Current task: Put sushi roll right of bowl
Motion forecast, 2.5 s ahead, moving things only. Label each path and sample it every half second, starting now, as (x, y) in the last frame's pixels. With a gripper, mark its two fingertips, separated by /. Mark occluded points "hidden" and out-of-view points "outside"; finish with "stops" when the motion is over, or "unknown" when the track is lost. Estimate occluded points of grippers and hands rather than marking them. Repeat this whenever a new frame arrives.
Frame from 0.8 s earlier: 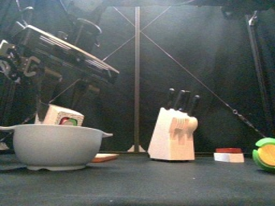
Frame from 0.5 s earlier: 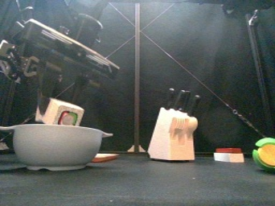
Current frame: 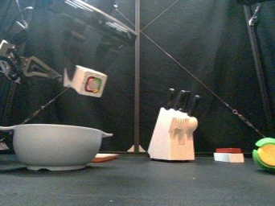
toy sushi roll: (89, 81) (129, 88) (166, 97) (185, 119) (192, 143) (191, 154)
left gripper: (62, 80)/(61, 79) (64, 75)/(63, 73) (65, 71)/(64, 69) stops
right gripper: (70, 83)/(94, 86) (110, 89)/(133, 91) (146, 98)/(168, 99) (163, 120)/(187, 120) (171, 139)/(197, 139) (171, 140)/(199, 142)

